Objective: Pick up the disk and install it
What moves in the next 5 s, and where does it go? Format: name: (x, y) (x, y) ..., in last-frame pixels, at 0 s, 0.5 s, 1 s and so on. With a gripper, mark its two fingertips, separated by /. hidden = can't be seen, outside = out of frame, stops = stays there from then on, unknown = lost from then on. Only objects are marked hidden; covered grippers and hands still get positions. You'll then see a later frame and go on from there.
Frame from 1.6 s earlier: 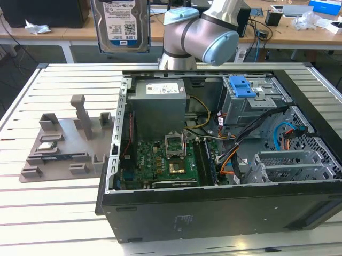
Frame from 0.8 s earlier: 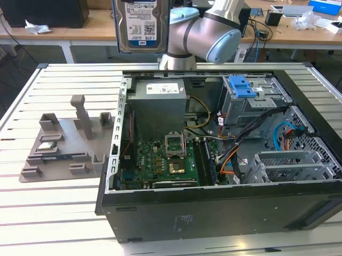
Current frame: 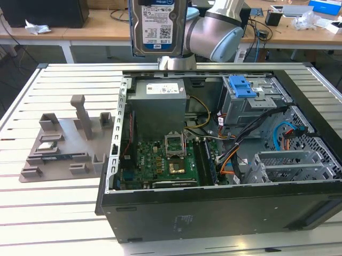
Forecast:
hard disk in blue caddy: (159, 19) (164, 22) (170, 26) (176, 29) (181, 35) (184, 42) (185, 44) (186, 46) (186, 47) (187, 49) (187, 51)
black robot gripper: (145, 5)/(145, 0) (150, 9)/(151, 3) (156, 13)/(156, 7) (162, 17)/(161, 10) (167, 23)/(166, 16) (169, 30)/(169, 22) (170, 33)/(169, 25) (171, 35)/(170, 27) (171, 37)/(170, 28) (171, 39)/(171, 30) (171, 41)/(171, 32)

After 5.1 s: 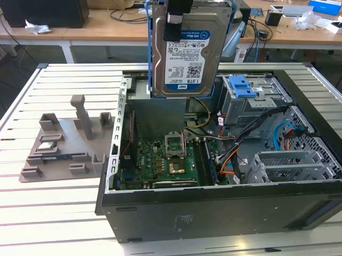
hard disk in blue caddy: (188, 51) (188, 53) (189, 54) (190, 55) (190, 57) (191, 59) (191, 61) (192, 63) (193, 67) (199, 71) (211, 74)
black robot gripper: (172, 42)/(171, 32) (172, 43)/(171, 33) (172, 45)/(172, 35) (173, 46)/(172, 37) (173, 48)/(172, 38) (173, 51)/(173, 40) (174, 53)/(173, 43) (174, 55)/(174, 44) (175, 59)/(174, 48) (181, 63)/(180, 52) (195, 67)/(193, 55)

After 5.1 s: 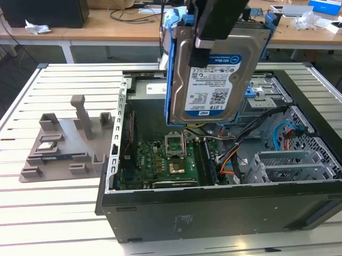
hard disk in blue caddy: (214, 74) (228, 78) (242, 82) (257, 86) (271, 89) (285, 90) (299, 92) (313, 94) (317, 99) (316, 105) (314, 111)
black robot gripper: (198, 67)/(196, 55) (214, 71)/(211, 59) (230, 76)/(226, 63) (246, 80)/(241, 66) (264, 83)/(258, 69) (283, 86)/(276, 72) (302, 89)/(293, 74) (321, 92)/(311, 77) (327, 97)/(317, 82) (325, 103)/(316, 89) (323, 110)/(314, 95)

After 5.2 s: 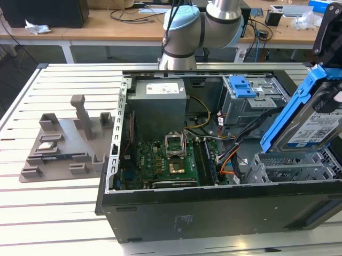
hard disk in blue caddy: (313, 114) (312, 117) (311, 120) (310, 123) (309, 126) (307, 128) (305, 129) stops
black robot gripper: (322, 113)/(313, 98) (321, 116)/(312, 102) (320, 119)/(311, 105) (319, 122)/(310, 108) (318, 126)/(310, 112) (316, 128)/(308, 114) (313, 130)/(306, 116) (311, 131)/(303, 118) stops

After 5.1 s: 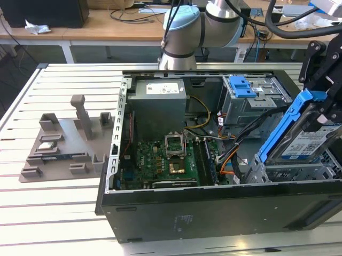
hard disk in blue caddy: (304, 130) (306, 126) (309, 122) (311, 119) (312, 120) (312, 121) (311, 122) (309, 124) (306, 126) (303, 127) (312, 116)
black robot gripper: (310, 131)/(303, 118) (313, 127)/(305, 113) (316, 122)/(308, 109) (318, 119)/(310, 105) (318, 121)/(310, 107) (319, 122)/(311, 108) (318, 123)/(310, 110) (316, 125)/(308, 111) (313, 127)/(305, 113) (312, 128)/(304, 115) (322, 118)/(313, 104)

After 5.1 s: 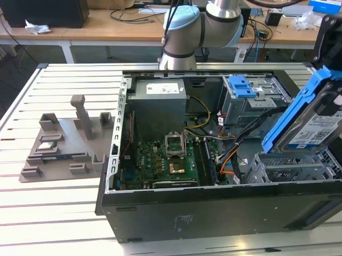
hard disk in blue caddy: (314, 114) (317, 111) (320, 111) (316, 118) (313, 122) (312, 124) (309, 127) (306, 131) (303, 136) (301, 139) (299, 141)
black robot gripper: (324, 115)/(315, 101) (327, 113)/(318, 98) (329, 113)/(320, 98) (326, 120)/(317, 105) (324, 123)/(315, 109) (322, 126)/(314, 112) (320, 129)/(312, 115) (317, 133)/(309, 119) (313, 138)/(305, 124) (310, 141)/(303, 128) (309, 142)/(302, 130)

